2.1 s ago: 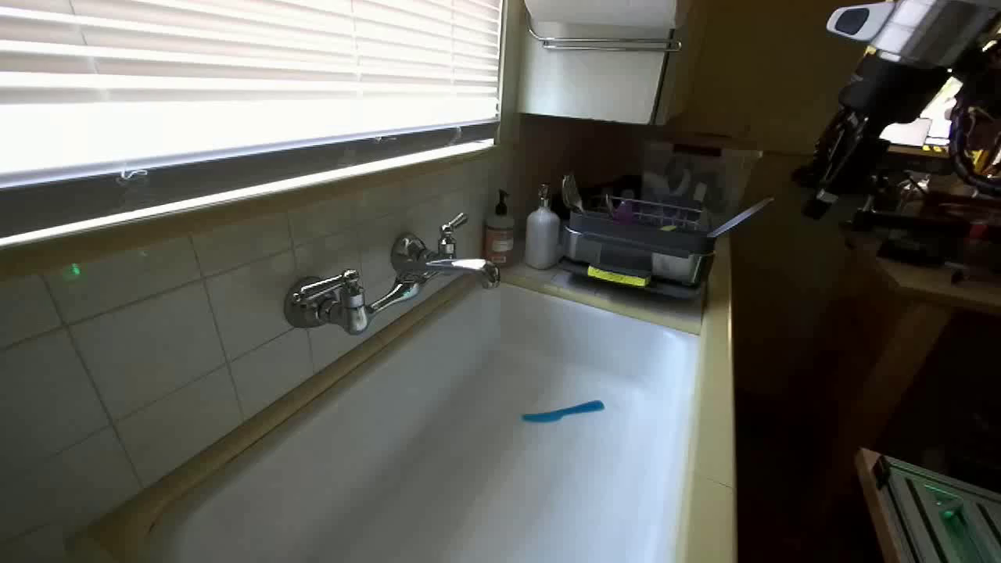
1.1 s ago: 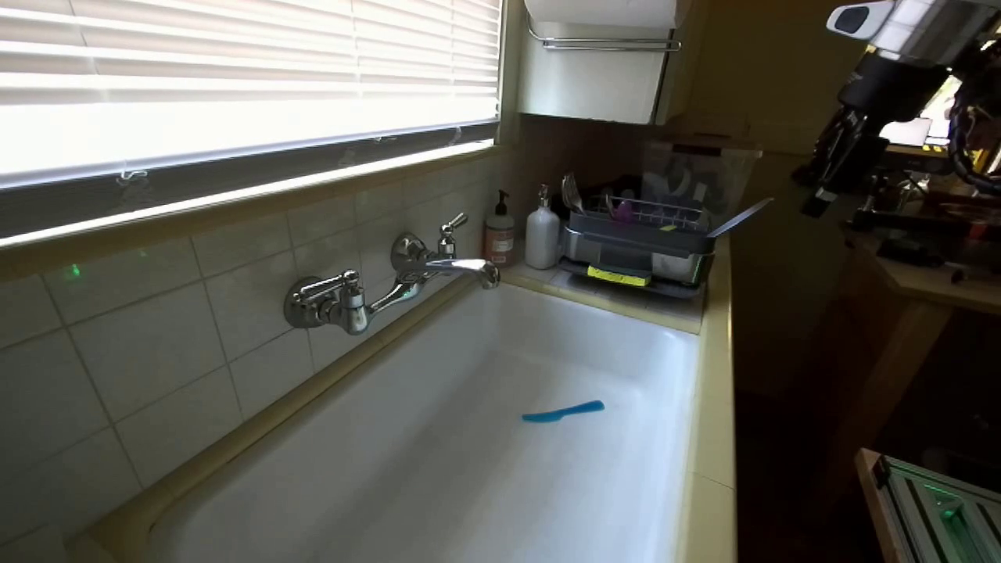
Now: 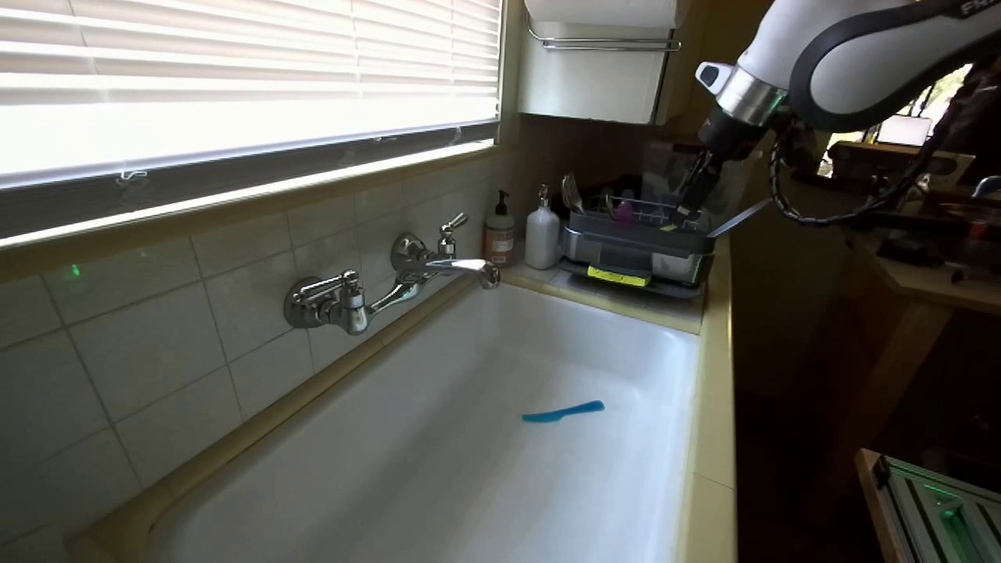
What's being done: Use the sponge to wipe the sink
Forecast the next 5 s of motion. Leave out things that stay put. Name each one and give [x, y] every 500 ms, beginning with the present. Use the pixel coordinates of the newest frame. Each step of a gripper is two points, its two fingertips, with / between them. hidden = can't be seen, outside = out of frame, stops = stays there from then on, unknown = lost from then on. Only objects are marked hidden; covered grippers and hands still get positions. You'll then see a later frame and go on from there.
gripper: [684, 195]/[675, 221] [671, 203]/[662, 230] [666, 218]/[653, 240] [649, 231]/[632, 251] [632, 246]/[614, 267] [624, 259]/[605, 281] [617, 268]/[603, 284] [609, 269]/[605, 273] [612, 265]/[604, 273] [624, 255]/[605, 276] [625, 256]/[605, 281]

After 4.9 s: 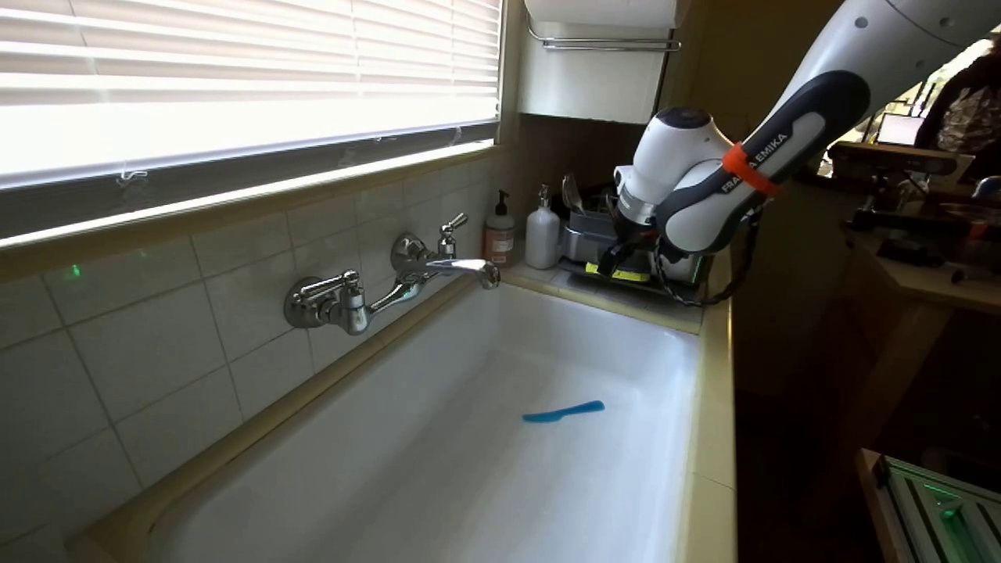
yellow sponge with dark scrub side: [616, 272] [616, 272] [616, 271] [612, 258] [607, 246] [630, 272] [658, 296] [683, 314] [693, 319] [688, 330] [678, 345]
gripper: [625, 255]/[605, 280] [625, 262]/[605, 287] [620, 270]/[611, 281] [614, 261]/[611, 264] [608, 249]/[605, 252] [617, 280]/[615, 283] [649, 306]/[650, 310] [684, 320]/[685, 323] [696, 322]/[696, 325] [692, 335]/[691, 338] [680, 352]/[679, 355]

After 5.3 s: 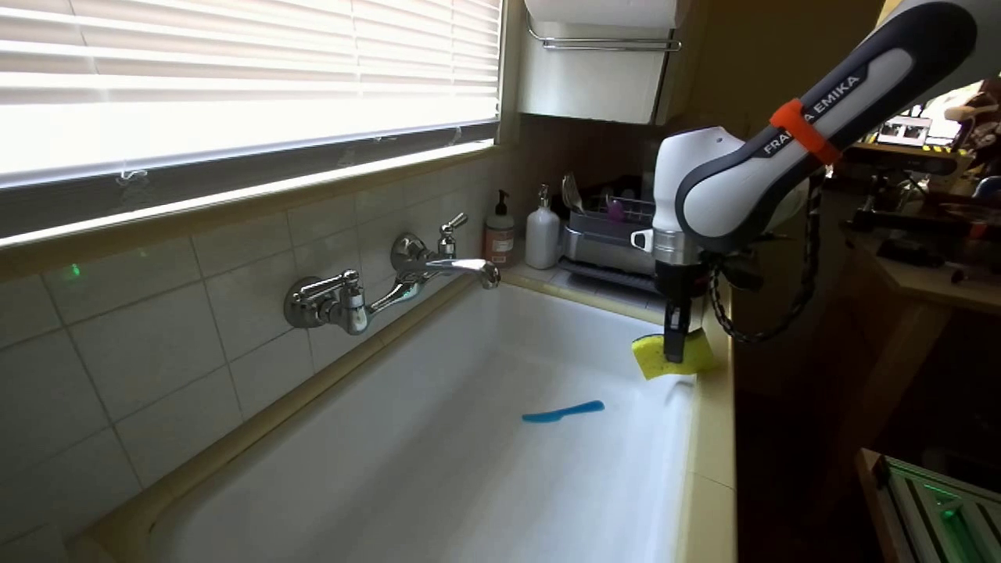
yellow sponge with dark scrub side: [673, 353] [670, 364] [668, 366] [666, 373] [651, 403] [644, 431] [644, 444] [645, 454] [636, 465] [624, 477] [635, 479]
gripper: [675, 360]/[675, 364] [674, 370]/[674, 374] [671, 372]/[671, 376] [669, 377]/[669, 381] [655, 408]/[656, 413] [646, 438]/[648, 443] [650, 453]/[654, 458] [654, 458]/[659, 463] [636, 464]/[641, 469] [629, 480]/[634, 485] [640, 480]/[646, 484]

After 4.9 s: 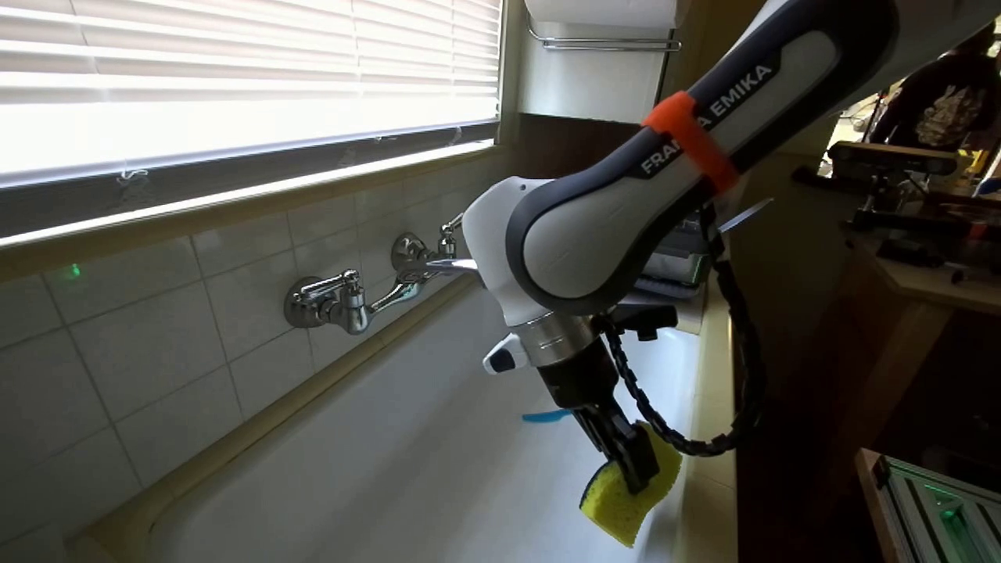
yellow sponge with dark scrub side: [630, 483] [648, 466] [662, 446] [673, 419] [676, 401] [691, 380] [715, 360] [713, 365] [674, 382] [663, 397] [675, 380]
gripper: [637, 485]/[642, 489] [653, 467]/[658, 471] [670, 449]/[675, 453] [677, 423]/[681, 426] [682, 403]/[684, 407] [696, 385]/[697, 388] [719, 367]/[720, 370] [726, 368]/[726, 372] [680, 383]/[681, 387] [664, 407]/[666, 412] [681, 384]/[682, 388]

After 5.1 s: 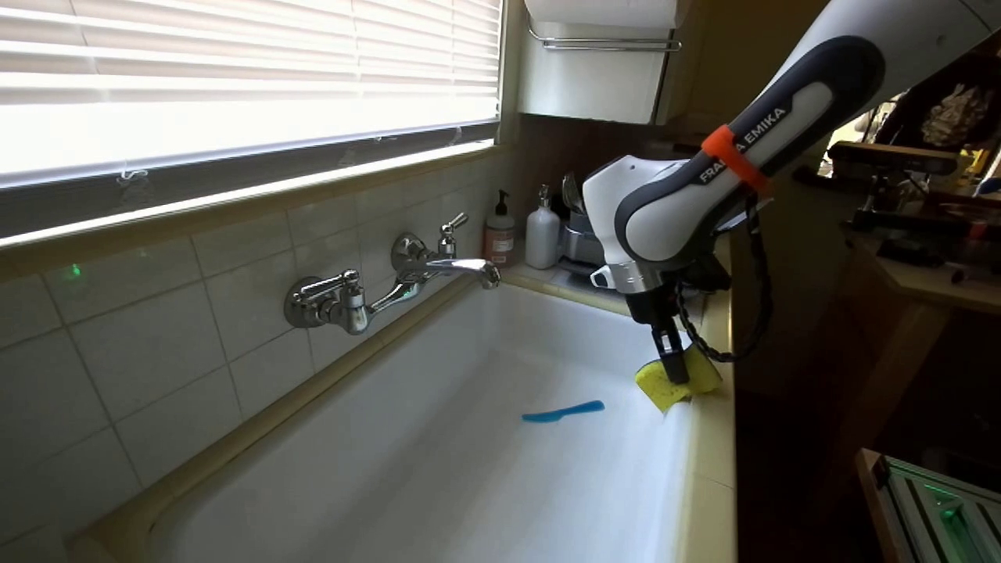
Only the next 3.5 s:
yellow sponge with dark scrub side: [677, 377] [690, 355] [696, 343] [671, 330] [627, 321] [595, 334] [579, 352] [568, 394]
gripper: [683, 381]/[685, 385] [695, 359]/[695, 362] [705, 344]/[705, 347] [677, 332]/[677, 336] [629, 325]/[628, 329] [595, 340]/[594, 344] [583, 344]/[579, 352] [581, 329]/[568, 353]

